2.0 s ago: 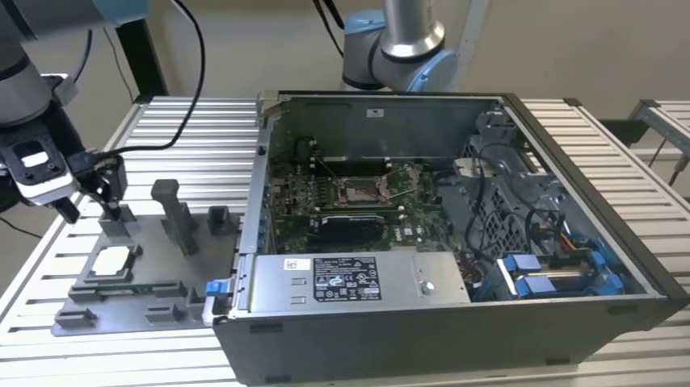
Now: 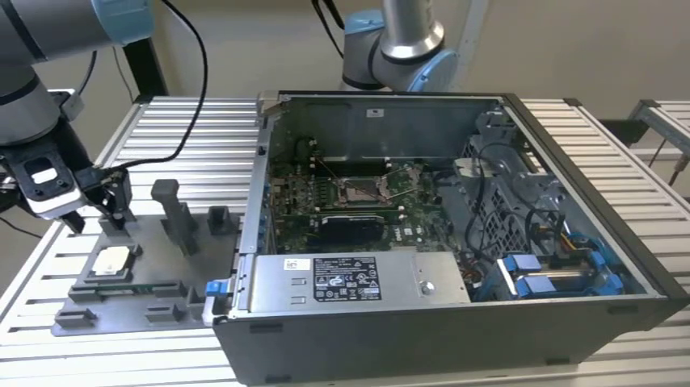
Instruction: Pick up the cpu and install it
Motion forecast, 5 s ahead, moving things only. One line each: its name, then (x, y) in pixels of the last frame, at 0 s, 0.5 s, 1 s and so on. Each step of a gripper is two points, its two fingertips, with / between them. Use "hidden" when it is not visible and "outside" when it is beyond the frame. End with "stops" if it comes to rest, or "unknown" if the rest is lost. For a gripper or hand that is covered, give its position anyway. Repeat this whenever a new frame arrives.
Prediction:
gripper: (128, 221)/(61, 226) (129, 224)/(63, 229) (130, 227)/(64, 232) (130, 230)/(64, 234) (131, 233)/(65, 237) (132, 235)/(67, 240) (133, 237)/(68, 241) (133, 239)/(69, 243) (134, 241)/(70, 245) stops

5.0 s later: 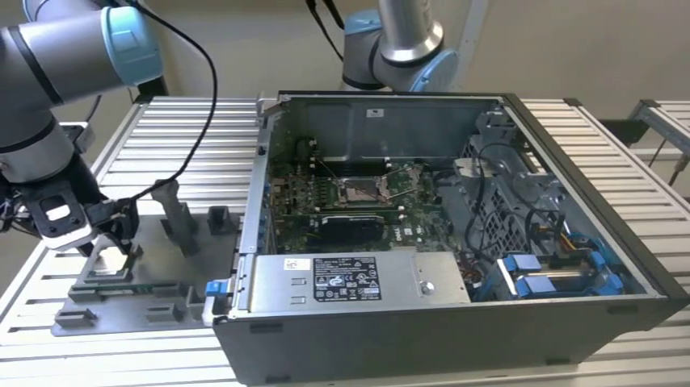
gripper: (134, 246)/(70, 249) (134, 249)/(70, 252) (135, 251)/(71, 255) (135, 252)/(71, 256) (135, 253)/(72, 257) (136, 254)/(73, 258) (136, 254)/(73, 258) (137, 255)/(74, 258) (137, 256)/(75, 259) (137, 256)/(75, 259) (127, 258)/(88, 261)

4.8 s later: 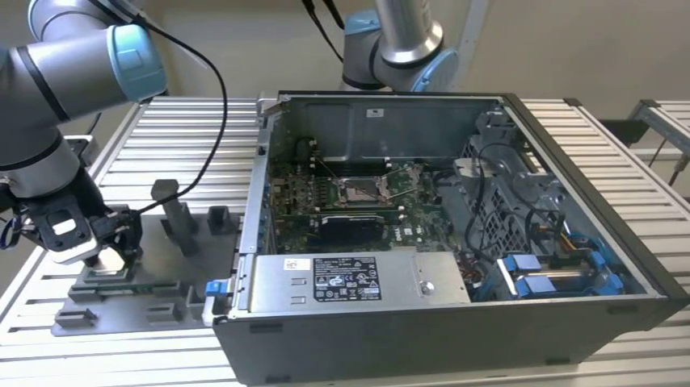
silver square CPU: (111, 260) (111, 260) (111, 260) (111, 260) (110, 259) (107, 256) (102, 249) (97, 243) (90, 235) (83, 226) (75, 217)
gripper: (137, 256)/(75, 259) (110, 262)/(110, 262) (110, 262)/(110, 262) (110, 262)/(110, 262) (110, 262)/(110, 262) (107, 258)/(107, 258) (103, 253)/(103, 253) (98, 246)/(98, 246) (93, 239)/(93, 239) (87, 231)/(87, 231) (79, 219)/(79, 219)

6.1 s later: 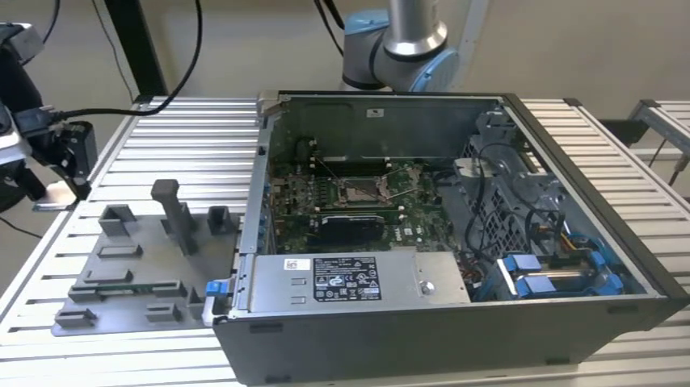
silver square CPU: (57, 196) (48, 186) (36, 175) (30, 167) (28, 164) (29, 163) stops
gripper: (61, 195)/(61, 195) (52, 185)/(52, 185) (44, 175)/(44, 175) (38, 167)/(38, 167) (35, 163)/(35, 163) (34, 161)/(34, 161) stops

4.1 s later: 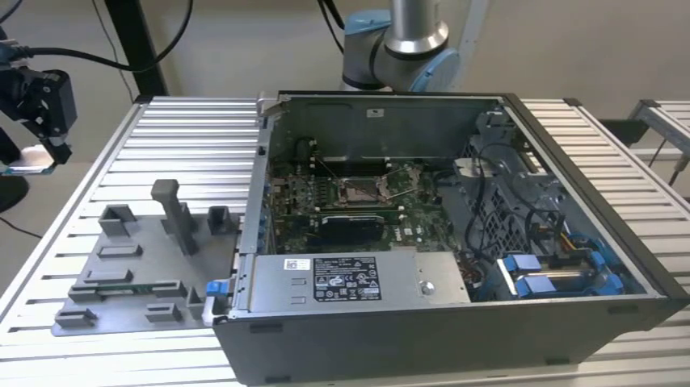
silver square CPU: (31, 160) (31, 160) (27, 156) (25, 154) (29, 153) (38, 153) (56, 152) (78, 152) (96, 151) (112, 151) (129, 150)
gripper: (39, 160)/(39, 160) (39, 160)/(39, 160) (36, 156)/(36, 156) (34, 152)/(34, 152) (35, 152)/(35, 152) (47, 152)/(47, 152) (63, 152)/(63, 152) (81, 152)/(81, 152) (99, 152)/(99, 152) (117, 152)/(117, 152) (134, 152)/(134, 152)

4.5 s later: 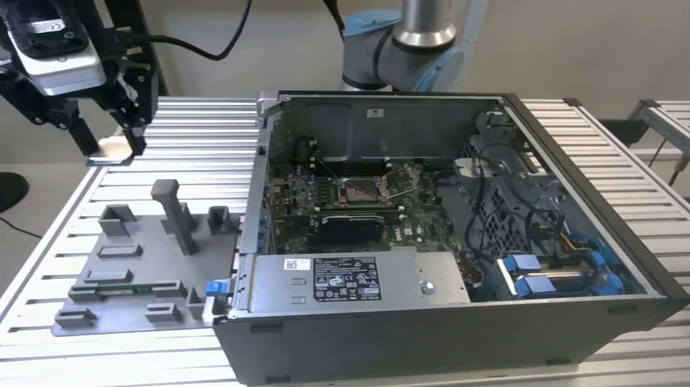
silver square CPU: (112, 151) (129, 150) (146, 150) (163, 150) (180, 149) (196, 149) (212, 149) (230, 149) (248, 149) (267, 148) (282, 148)
gripper: (117, 152)/(117, 152) (134, 152)/(134, 152) (151, 151)/(151, 151) (167, 151)/(167, 151) (185, 151)/(185, 151) (202, 151)/(202, 151) (218, 151)/(218, 151) (235, 151)/(235, 151) (252, 151)/(252, 151) (270, 151)/(270, 151) (286, 150)/(286, 150)

